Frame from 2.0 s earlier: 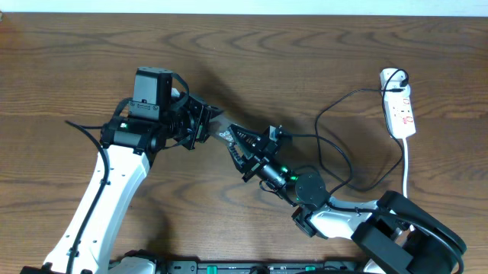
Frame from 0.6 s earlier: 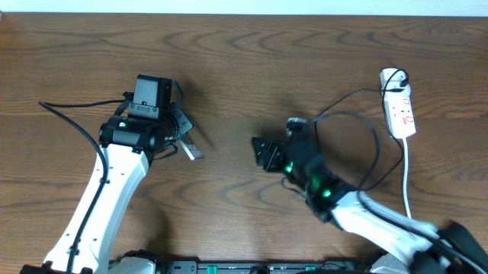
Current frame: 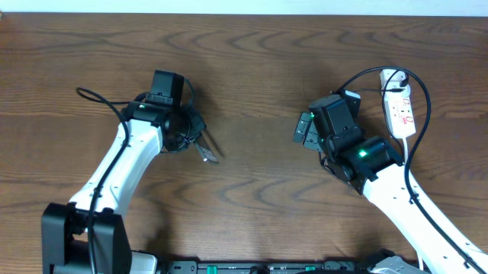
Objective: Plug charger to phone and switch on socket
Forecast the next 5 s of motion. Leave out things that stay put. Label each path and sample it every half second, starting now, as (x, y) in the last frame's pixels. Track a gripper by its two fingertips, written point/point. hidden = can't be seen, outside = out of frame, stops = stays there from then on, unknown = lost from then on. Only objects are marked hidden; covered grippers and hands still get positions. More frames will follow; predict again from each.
Galaxy smartphone: (197, 135) (201, 133) (204, 133) (204, 133) (204, 131) (203, 131) (202, 131) (201, 131) (201, 132) (209, 127) (222, 88)
black charging cable: (361, 137) (361, 137) (361, 137) (361, 137) (361, 137) (359, 146) (361, 156) (360, 156) (360, 155) (361, 163) (357, 171)
robot's left gripper: (196, 132)/(197, 131) (203, 134)/(204, 133) (207, 134)/(208, 133) (206, 134)/(207, 133) (206, 132)/(208, 131) (204, 132)/(206, 131) (204, 131)/(205, 131) (204, 131)/(205, 130) (203, 132)/(205, 131) (208, 129)/(209, 128) (228, 71)/(228, 71)
robot's right gripper: (303, 121)/(341, 132) (315, 118)/(352, 135) (334, 97)/(358, 124) (346, 79)/(363, 100) (348, 84)/(357, 93) (322, 82)/(322, 82) (279, 145)/(297, 144) (298, 107)/(315, 115) (300, 113)/(301, 113) (298, 133)/(298, 133) (285, 154)/(285, 154)

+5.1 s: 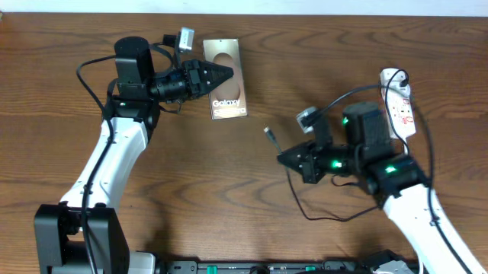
Galaxy smartphone: (225, 79) (240, 68) (255, 68) (248, 91) stops
black charging cable: (356, 172) (349, 169) (361, 184) (359, 181) (355, 176) (351, 174) stops
robot's left gripper: (232, 72)/(232, 71) (246, 58)/(247, 58) (260, 60)/(260, 60) (252, 79)/(252, 79) (255, 85)/(255, 84) (255, 86)/(255, 86) (255, 86)/(255, 86) (255, 85)/(255, 85) stops
robot's right gripper: (279, 157)/(279, 157) (262, 157)/(262, 157) (283, 178)/(283, 178) (282, 178)/(282, 178) (274, 168)/(274, 168) (266, 164)/(266, 164) (267, 163)/(267, 163) (267, 161)/(267, 161) (268, 160)/(268, 160) (266, 163)/(266, 163) (265, 163)/(265, 163)

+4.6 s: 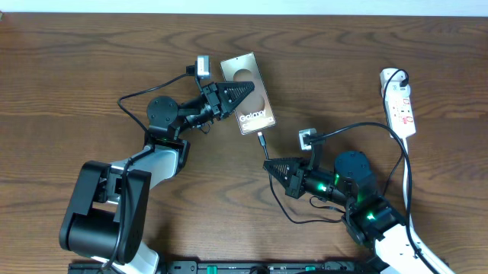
robot's left gripper: (251, 84)/(251, 84) (252, 85)/(252, 85) (252, 86)/(252, 85) (253, 85)/(253, 85) (254, 85)/(254, 84) (254, 84)/(254, 84) (256, 88)/(256, 88) (258, 91)/(258, 91) stops

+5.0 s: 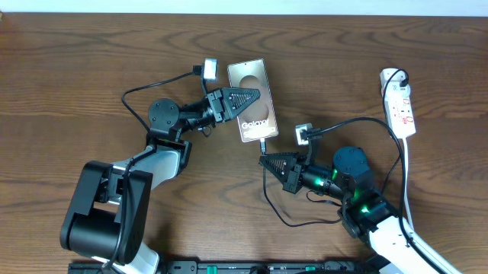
Galaxy smartphone: (253, 100) (253, 100) (253, 100) (253, 100) (252, 100) (245, 99) (238, 97) (234, 96) (216, 91) (204, 92) (205, 93)
black charging cable: (348, 175) (348, 175) (348, 175) (347, 175) (346, 174) (346, 176) (352, 179) (360, 181) stops
robot's left gripper: (258, 92)/(258, 92) (257, 91)/(258, 91) (258, 91)/(258, 91) (258, 91)/(258, 91) (258, 92)/(258, 92) (249, 91)/(249, 91) (245, 89)/(245, 89) (241, 88)/(241, 88) (212, 80)/(212, 80) (209, 85)/(209, 85) (209, 85)/(209, 85)
robot's right gripper: (262, 158)/(262, 158) (261, 159)/(261, 159) (261, 159)/(261, 159) (261, 159)/(261, 159) (255, 159)/(255, 159) (254, 163)/(254, 163) (260, 171)/(260, 171) (288, 172)/(295, 173) (279, 160)/(291, 160) (275, 171)/(282, 170) (275, 177)/(279, 176)

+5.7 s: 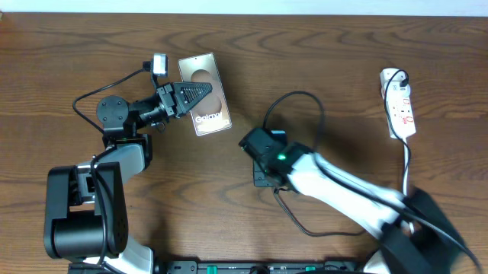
Galaxy smartphone: (205, 94) (220, 94) (233, 98) (238, 98) stops
black charging cable: (357, 180) (343, 182) (339, 180) (338, 176) (339, 174) stops
robot's left gripper: (209, 85)/(209, 85) (226, 86)/(226, 86) (237, 89)/(237, 89) (241, 89)/(241, 89) (246, 91)/(246, 91) stops
robot's right gripper: (268, 172)/(268, 172) (257, 189)/(257, 189) (252, 187)/(252, 187) (251, 176)/(251, 176) (251, 170)/(251, 170) (250, 169)/(250, 169) (250, 170)/(250, 170) (251, 169)/(251, 169) (254, 166)/(254, 166) stops

